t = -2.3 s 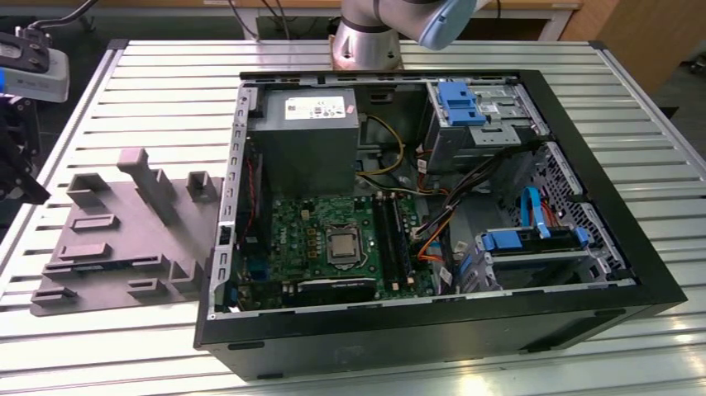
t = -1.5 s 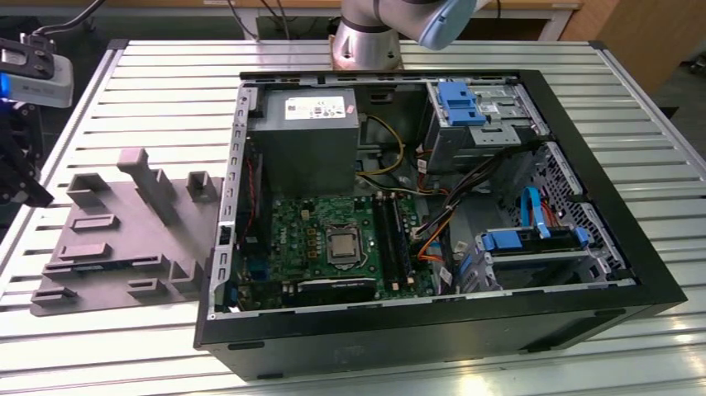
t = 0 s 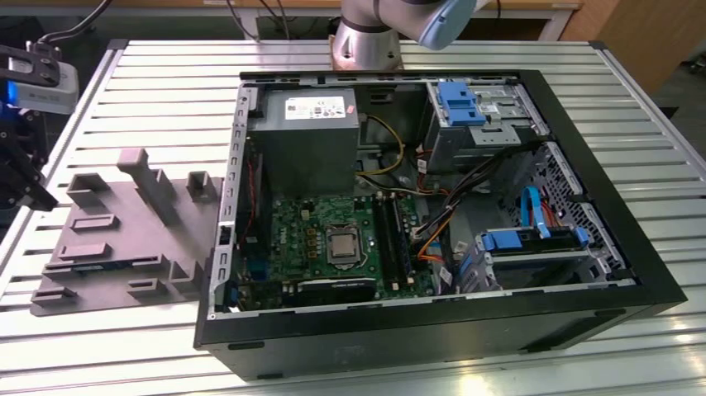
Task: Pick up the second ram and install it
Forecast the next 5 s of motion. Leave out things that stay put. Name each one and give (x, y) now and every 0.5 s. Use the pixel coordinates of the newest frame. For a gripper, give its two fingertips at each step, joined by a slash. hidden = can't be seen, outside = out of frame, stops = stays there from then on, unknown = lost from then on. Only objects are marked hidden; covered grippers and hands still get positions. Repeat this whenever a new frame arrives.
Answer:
gripper: (51, 210)/(51, 210) (52, 211)/(52, 212) (53, 212)/(53, 213) (55, 213)/(54, 214) (57, 215)/(56, 216) (59, 217)/(59, 218) (61, 220)/(61, 220) (63, 222)/(62, 222) stops

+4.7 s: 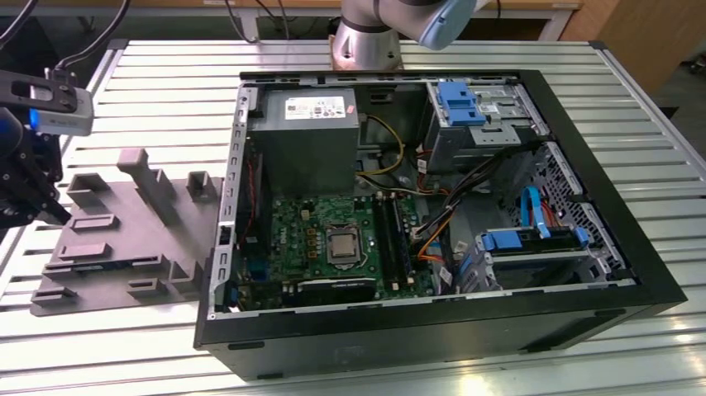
gripper: (64, 224)/(64, 224) (65, 224)/(65, 224) (65, 225)/(65, 225) (66, 225)/(66, 225) (67, 226)/(66, 226) (67, 226)/(67, 227) (68, 227)/(68, 227) (70, 228)/(69, 229) (71, 231)/(71, 232) (75, 238)/(74, 239) (76, 240)/(76, 240)

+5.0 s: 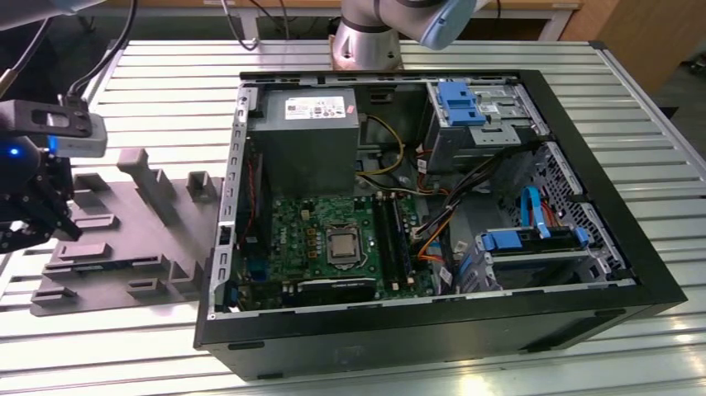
gripper: (76, 240)/(76, 240) (77, 242)/(77, 242) (79, 246)/(79, 246) (80, 249)/(80, 250) (82, 252)/(81, 252) (85, 254)/(84, 254) (86, 255)/(86, 256) (86, 255)/(86, 256) (87, 252)/(85, 259) stops

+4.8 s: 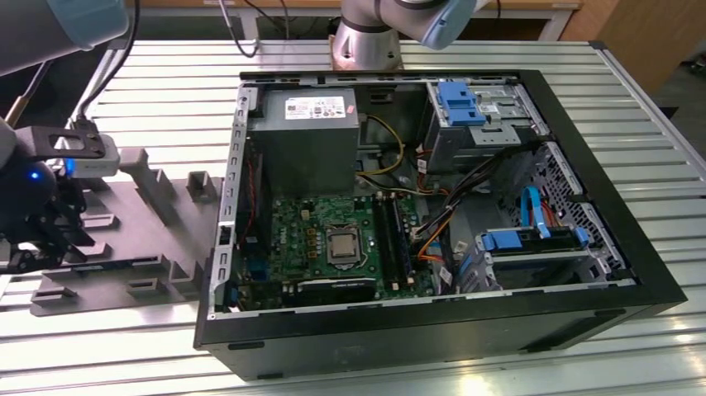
gripper: (89, 248)/(83, 263) (90, 250)/(85, 265) (91, 252)/(86, 266) (91, 253)/(88, 268) (93, 255)/(90, 270) (95, 257)/(92, 271) stops

